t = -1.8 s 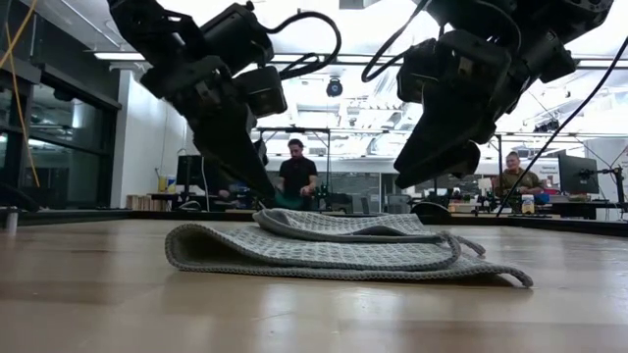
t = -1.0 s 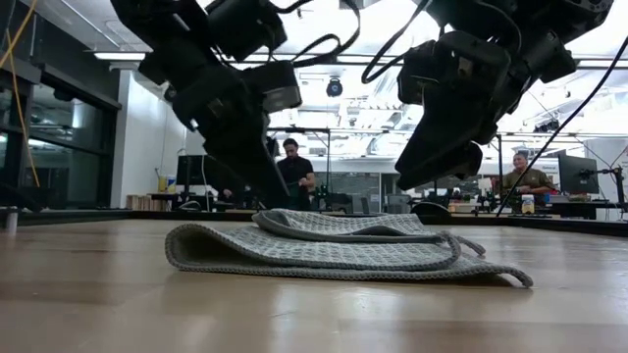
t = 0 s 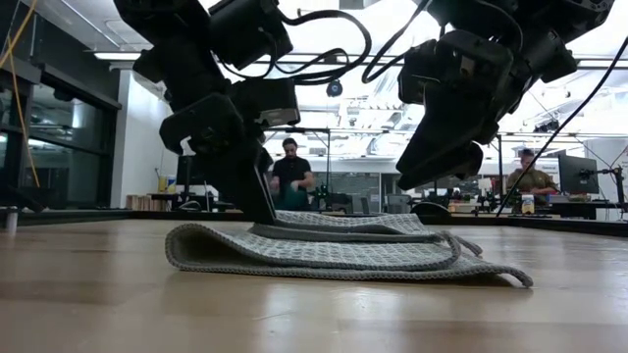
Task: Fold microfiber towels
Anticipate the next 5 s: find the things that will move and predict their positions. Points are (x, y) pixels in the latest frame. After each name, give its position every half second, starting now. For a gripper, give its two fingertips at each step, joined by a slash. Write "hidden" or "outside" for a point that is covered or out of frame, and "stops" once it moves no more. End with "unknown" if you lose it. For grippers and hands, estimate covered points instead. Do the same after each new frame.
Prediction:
gray microfiber towel: (334, 250) (334, 250) (332, 250) (327, 247) (324, 248) (321, 249) stops
robot's left gripper: (272, 227)/(269, 227) (267, 227)/(266, 227) (254, 232)/(254, 232) (269, 205)/(268, 205) (251, 210)/(250, 210) (238, 212)/(238, 212) (231, 214)/(229, 214) (239, 206)/(230, 203) (261, 169)/(254, 167) (238, 156)/(230, 151) (238, 89)/(231, 82)
robot's right gripper: (399, 172)/(400, 186) (399, 171)/(400, 186) (399, 172)/(401, 186) (401, 174)/(402, 188) (403, 176)/(405, 190) (403, 176)/(405, 190) (403, 176)/(405, 190) (405, 176)/(406, 190) (418, 161)/(415, 180) (426, 143)/(418, 166) (443, 114)/(430, 139)

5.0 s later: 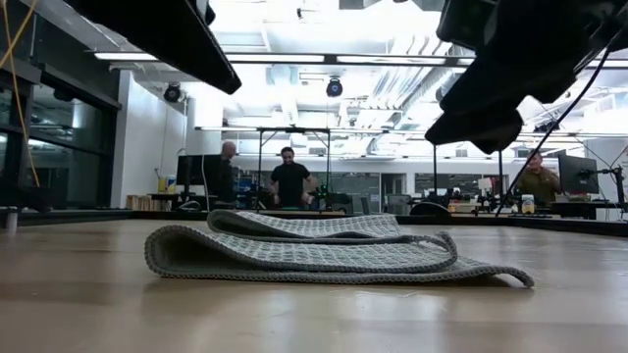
robot's left gripper: (238, 89)/(231, 82) (229, 79)/(215, 56) (204, 154)/(193, 145) (219, 192)/(212, 188) (195, 207)/(183, 203) (154, 192)/(129, 187) (142, 197)/(119, 205) (155, 227)/(133, 241) stops
robot's right gripper: (443, 114)/(430, 139) (496, 124)/(471, 150) (530, 168)/(490, 187) (522, 208)/(483, 214) (520, 247)/(479, 242) (509, 183)/(462, 178) (490, 251)/(446, 227) (490, 264)/(446, 239) (490, 287)/(444, 258) (484, 247)/(441, 225) (479, 244)/(445, 227)

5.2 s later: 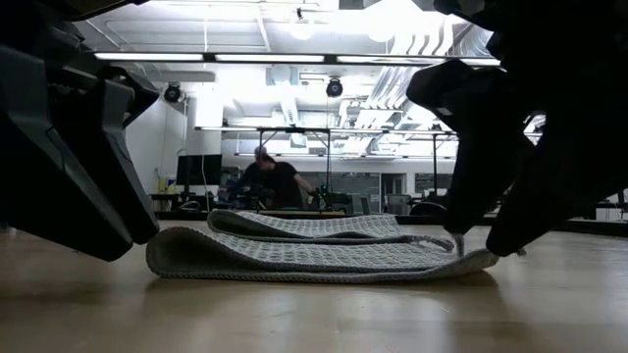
gray microfiber towel: (316, 249) (317, 250) (318, 250) (318, 250) (322, 250) (325, 250) (321, 247) (318, 245) (315, 235) (314, 224) (311, 215)
robot's left gripper: (149, 232)/(124, 244) (142, 237)/(114, 250) (141, 238)/(113, 252) (159, 207)/(131, 222) (188, 253)/(166, 273) (173, 272)/(164, 280) (162, 281)/(155, 287) (163, 273)/(162, 274) (177, 189)/(177, 189) (175, 186)/(175, 186) (197, 197)/(197, 197)
robot's right gripper: (490, 247)/(455, 231) (495, 265)/(453, 243) (493, 285)/(452, 261) (490, 285)/(451, 262) (488, 285)/(450, 262) (488, 285)/(450, 263) (484, 282)/(476, 278) (466, 262)/(466, 261) (446, 240)/(446, 240) (411, 172)/(410, 172) (380, 176)/(380, 176)

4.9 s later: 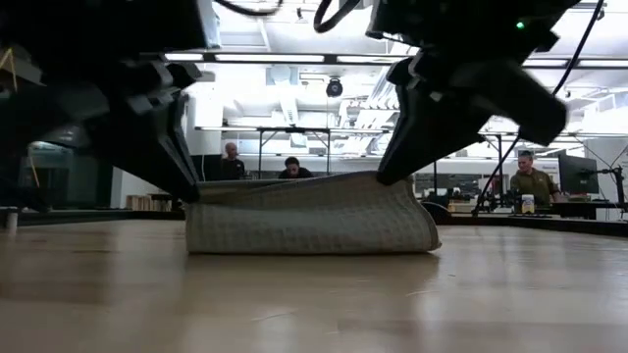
robot's left gripper: (192, 195)/(192, 195) (214, 146)/(214, 146) (224, 162)/(224, 162) (243, 178)/(243, 178) (249, 187)/(249, 187) (247, 203)/(247, 204) (253, 204)/(253, 205) (255, 198)/(254, 204) (259, 181)/(257, 193) (256, 166)/(253, 175) (244, 189)/(239, 193)
robot's right gripper: (385, 179)/(385, 179) (367, 170)/(367, 170) (359, 166)/(359, 166) (357, 171)/(357, 171) (370, 181)/(370, 181) (370, 189)/(370, 189) (374, 198)/(377, 194) (372, 199)/(377, 190) (370, 193)/(375, 184) (367, 168)/(372, 162) (360, 165)/(361, 165)

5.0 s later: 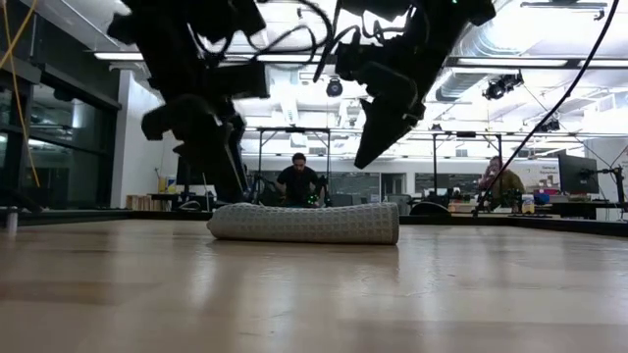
robot's left gripper: (244, 189)/(239, 193) (253, 179)/(249, 176) (261, 184)/(257, 177) (260, 185)/(254, 178) (265, 188)/(265, 187) (259, 203)/(259, 203) (267, 214)/(267, 214) (265, 216)/(265, 216) (260, 219)/(260, 219) (283, 139)/(283, 139) (213, 64)/(212, 63)
robot's right gripper: (360, 165)/(361, 165) (330, 152)/(330, 152) (330, 151)/(330, 151) (329, 151)/(329, 151) (331, 152)/(331, 152) (331, 152)/(331, 152) (331, 152)/(331, 152) (331, 150)/(331, 150) (329, 144)/(329, 144) (320, 93)/(320, 93) (393, 25)/(393, 25)

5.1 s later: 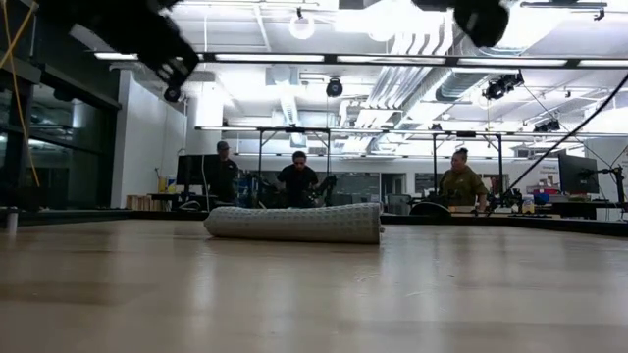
robot's left gripper: (194, 49)/(193, 48) outside outside (43, 14)/(38, 12) (43, 12)/(39, 9) (36, 23)/(32, 20) outside outside outside outside outside
robot's right gripper: (412, 6)/(412, 6) outside outside outside outside outside outside outside outside outside outside

